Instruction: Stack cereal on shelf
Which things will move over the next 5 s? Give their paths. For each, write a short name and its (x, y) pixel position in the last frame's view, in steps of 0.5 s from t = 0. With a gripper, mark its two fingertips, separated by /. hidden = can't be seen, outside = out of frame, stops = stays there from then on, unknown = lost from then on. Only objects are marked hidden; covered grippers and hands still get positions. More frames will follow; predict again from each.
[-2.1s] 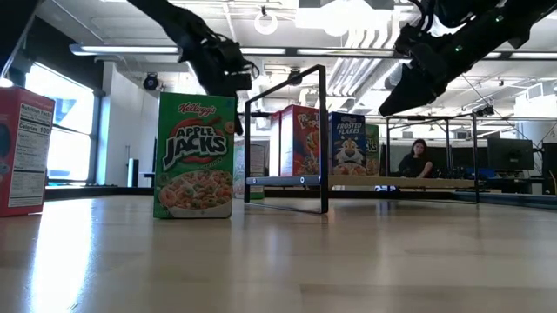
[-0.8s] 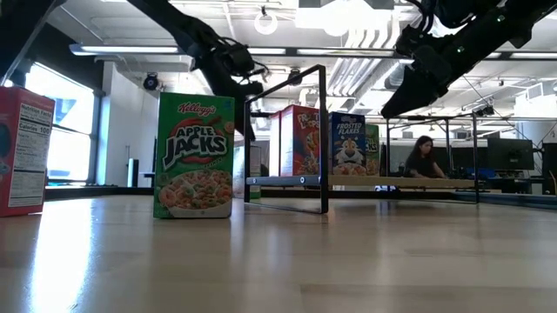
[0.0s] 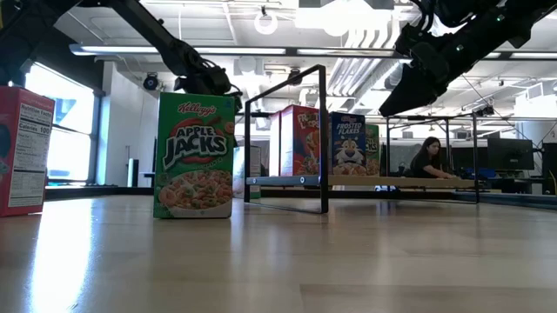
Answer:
green Apple Jacks cereal box: (242, 172) (242, 172) (241, 172) (240, 172) (240, 172) (240, 172) (237, 166) (235, 135) (242, 91) (256, 69) (258, 66)
robot's left gripper: (236, 150)/(237, 149) (232, 151)/(232, 151) (232, 128)/(232, 128) (242, 129)/(241, 128) (244, 142)/(243, 144) (243, 154)/(241, 157) (240, 159)/(238, 161) (231, 128)/(230, 129) (241, 72)/(238, 71) (252, 59)/(248, 57) (253, 56)/(250, 54)
robot's right gripper: (379, 110)/(381, 114) (379, 110)/(381, 114) (379, 109)/(381, 114) (381, 111)/(382, 115) (383, 112)/(383, 117) (383, 113)/(383, 117) (383, 112)/(383, 117) (365, 84)/(366, 92) (328, 26)/(330, 45) (272, 27)/(277, 41) (258, 34)/(266, 46)

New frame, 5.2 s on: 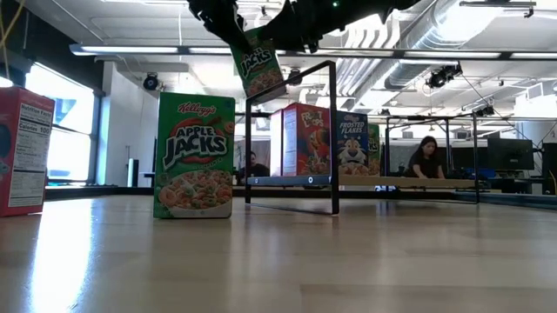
green Apple Jacks cereal box: (259, 65) (258, 60) (255, 47) (255, 43) (264, 51) (268, 47) (272, 45) (272, 45) (297, 36) (356, 34) (393, 98)
robot's left gripper: (253, 56)/(250, 54) (254, 56)/(250, 53) (246, 36)/(243, 32) (249, 36)/(247, 31) (258, 47)/(255, 42) (260, 44)/(257, 39) (264, 40)/(262, 34) (263, 43)/(261, 37) (259, 37)/(257, 29) (260, 37)/(257, 24) (256, 41)/(255, 27)
robot's right gripper: (258, 34)/(264, 45) (258, 32)/(262, 40) (263, 9)/(267, 18) outside/(281, 12) (265, 9)/(271, 28) (265, 12)/(272, 31) (263, 19)/(265, 31) (263, 23)/(265, 32) (268, 13)/(270, 21) (350, 8)/(350, 14) (387, 86)/(388, 90)

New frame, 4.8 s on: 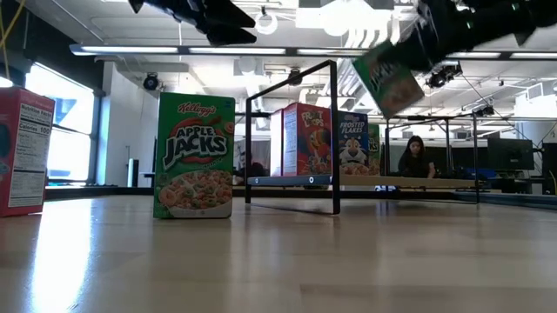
green Apple Jacks cereal box: (388, 80) (401, 124) (417, 137) (423, 142) (423, 142) (413, 143) (405, 144) (403, 144) (398, 145) (392, 146) (388, 146)
robot's left gripper: (257, 39)/(255, 25) (257, 40)/(256, 25) (257, 39)/(256, 23) (260, 38)/(259, 22) (260, 52)/(258, 35) (260, 52)/(258, 36) (260, 54)/(258, 38) (259, 58)/(258, 37) (258, 60)/(258, 36) stops
robot's right gripper: (377, 58)/(377, 64) (392, 104)/(393, 108) (394, 113)/(398, 120) (391, 83)/(396, 90) (449, 101)/(450, 102) (439, 130)/(440, 130) (438, 105)/(438, 105) (419, 146)/(419, 146) (410, 156)/(410, 156) (398, 160)/(398, 160) (391, 156)/(391, 156)

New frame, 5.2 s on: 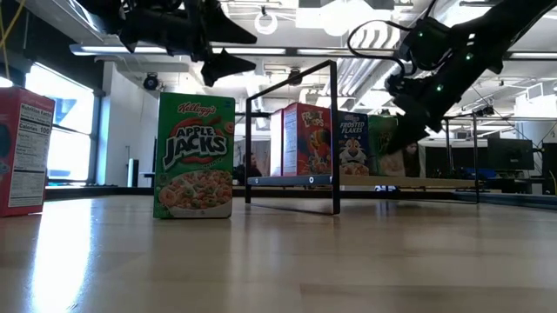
green Apple Jacks cereal box: (195, 156) (195, 156) (195, 156) (195, 156) (195, 156) (195, 156) (195, 156) (200, 164) (209, 178) (218, 193) (230, 195)
robot's left gripper: (256, 66)/(257, 42) (255, 68)/(256, 48) (255, 67)/(255, 51) (254, 66)/(254, 59) (240, 81)/(240, 81) (228, 69)/(226, 65) (192, 85)/(181, 56) (190, 119)/(180, 97) (191, 111)/(182, 87) (181, 125)/(168, 106) (179, 128)/(166, 117)
robot's right gripper: (387, 153)/(387, 153) (393, 161)/(393, 161) (388, 172)/(388, 172) (385, 166)/(385, 166) (364, 94)/(365, 95) (342, 25)/(341, 38) (354, 31)/(351, 42) (357, 34)/(352, 43) stops

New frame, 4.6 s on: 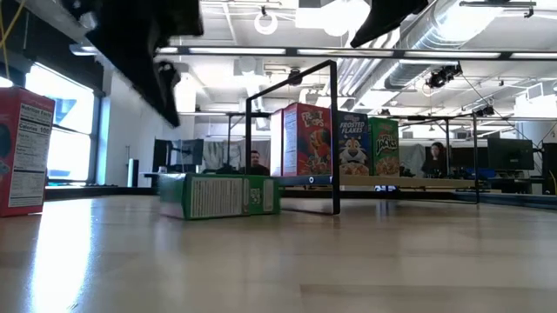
green Apple Jacks cereal box: (219, 196) (232, 195) (238, 196) (237, 196) (237, 196) (238, 200) (237, 199) (233, 177) (233, 147) (261, 142) (261, 142)
robot's left gripper: (177, 127)/(162, 110) (179, 138)/(168, 133) (186, 171)/(177, 166) (175, 139)/(174, 138) (203, 170)/(203, 170) (204, 121)/(204, 121) (171, 196)/(170, 196) (169, 160)/(169, 160) (184, 87)/(184, 87) (210, 105)/(210, 105) (212, 91)/(212, 91)
robot's right gripper: (358, 37)/(353, 45) (362, 40)/(357, 49) (400, 53)/(395, 59) (395, 86)/(394, 88) (346, 138)/(346, 138) (317, 141)/(318, 142) (289, 200)/(291, 200) (268, 189)/(269, 189) (273, 127)/(274, 128) (271, 115)/(272, 117) (280, 102)/(281, 105)

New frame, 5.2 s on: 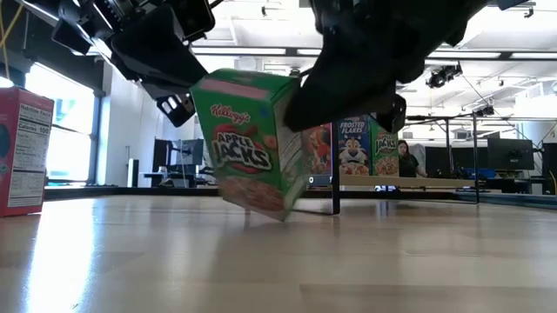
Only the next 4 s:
robot's left gripper: (213, 87)/(213, 87) (210, 82)/(210, 82) (214, 116)/(213, 115) (225, 88)/(225, 88) (214, 95)/(213, 95) (225, 111)/(226, 107) (230, 99)/(230, 89) (224, 122)/(222, 104) (221, 143)/(216, 125)
robot's right gripper: (284, 117)/(286, 119) (285, 99)/(286, 102) (287, 117)/(289, 120) (283, 108)/(289, 120) (285, 82)/(293, 99) (290, 96)/(303, 120) (294, 92)/(310, 121) (302, 74)/(318, 115) outside/(289, 36)

